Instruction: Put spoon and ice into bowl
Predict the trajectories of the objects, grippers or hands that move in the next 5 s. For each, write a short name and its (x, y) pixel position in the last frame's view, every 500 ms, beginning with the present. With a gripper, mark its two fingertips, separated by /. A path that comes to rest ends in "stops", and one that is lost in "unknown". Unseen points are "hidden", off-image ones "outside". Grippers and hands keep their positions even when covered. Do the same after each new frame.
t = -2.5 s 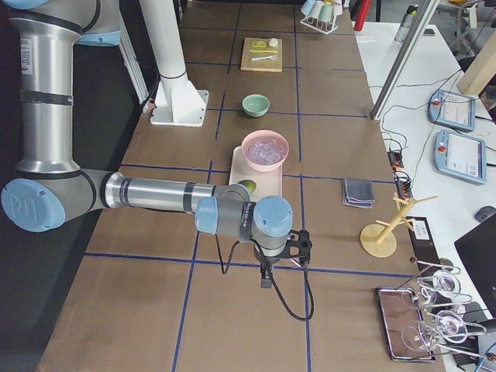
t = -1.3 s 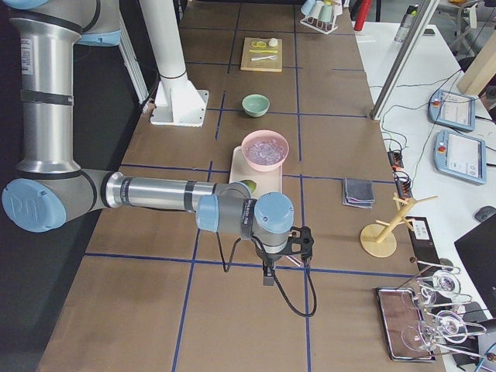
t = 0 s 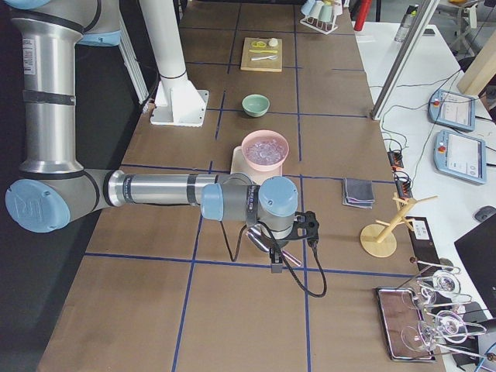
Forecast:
white plastic spoon: (264, 58) (264, 58) (264, 58) (264, 58) (264, 58) (264, 58) (264, 59) (264, 58) (263, 56) (264, 58) (261, 69)
robot's left gripper: outside/(270, 5) (265, 17)/(267, 24) (265, 37)/(267, 44) (262, 48)/(264, 55) (261, 53)/(263, 61) (261, 56)/(262, 61) (261, 56)/(262, 61) (261, 58)/(261, 59) (259, 56)/(259, 57) (261, 60)/(262, 61) (248, 75)/(249, 76)
robot's right gripper: (273, 238)/(275, 266) (274, 234)/(276, 262) (276, 231)/(277, 259) (278, 228)/(278, 256) (279, 224)/(280, 252) (279, 223)/(280, 251) (279, 223)/(280, 251) (279, 223)/(280, 251) (279, 222)/(280, 250) (280, 220)/(280, 248) (281, 209)/(280, 236)

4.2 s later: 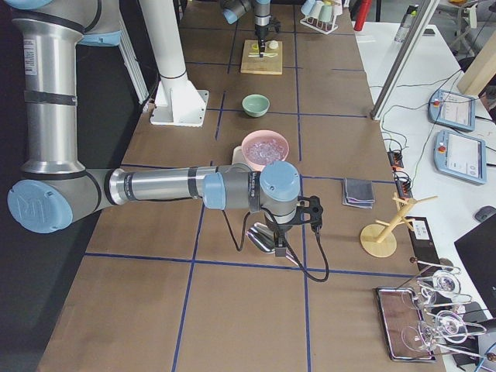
white plastic spoon: (263, 55) (264, 60) (258, 77) (251, 94) (249, 105) hidden hidden hidden hidden hidden hidden
robot's left gripper: (260, 56)/(260, 57) (257, 65)/(257, 67) (247, 82)/(248, 84) (248, 93)/(248, 95) (246, 94)/(247, 98) (251, 81)/(253, 91) (262, 56)/(262, 66) (268, 36)/(267, 44) (268, 29)/(266, 38) stops
robot's right gripper: (279, 221)/(280, 249) (280, 218)/(280, 246) (281, 201)/(281, 227) (281, 181)/(279, 206) (282, 168)/(280, 191) (285, 147)/(284, 169) (283, 130)/(283, 149) (274, 127)/(275, 144) (267, 134)/(269, 150) (261, 141)/(263, 155) (259, 148)/(262, 159)

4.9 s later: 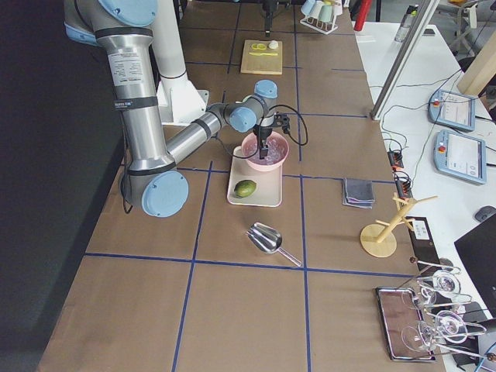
clear ice cube: (263, 157) (264, 158) (264, 158) (265, 153) (267, 142) (270, 131) (264, 112) (260, 98) hidden hidden hidden
robot's left gripper: (268, 28)/(266, 37) (268, 28)/(266, 36) (267, 27)/(265, 35) (266, 26)/(264, 35) (266, 26)/(264, 34) (266, 23)/(263, 32) (267, 12)/(264, 20) outside/(263, 8) outside/(260, 4) outside/(260, 1) outside
robot's right gripper: (259, 147)/(262, 159) (260, 149)/(263, 159) (261, 150)/(263, 160) (261, 151)/(263, 159) (263, 149)/(264, 153) (267, 127)/(268, 131) (264, 103)/(264, 107) (258, 95)/(258, 98) (255, 93)/(255, 99) (264, 82)/(264, 95) (287, 91)/(290, 106)

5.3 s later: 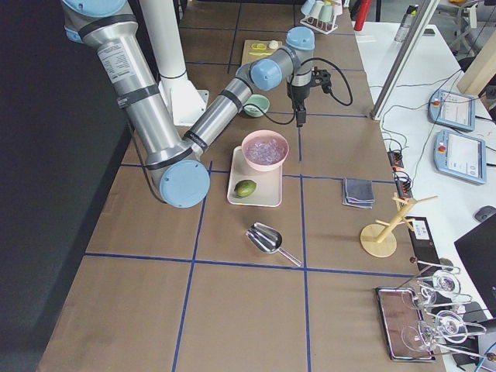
robot's right gripper: (296, 122)/(302, 140) (287, 194)/(293, 220) (273, 234)/(275, 264) (271, 243)/(274, 273) (273, 246)/(275, 276) (273, 242)/(274, 271) stops

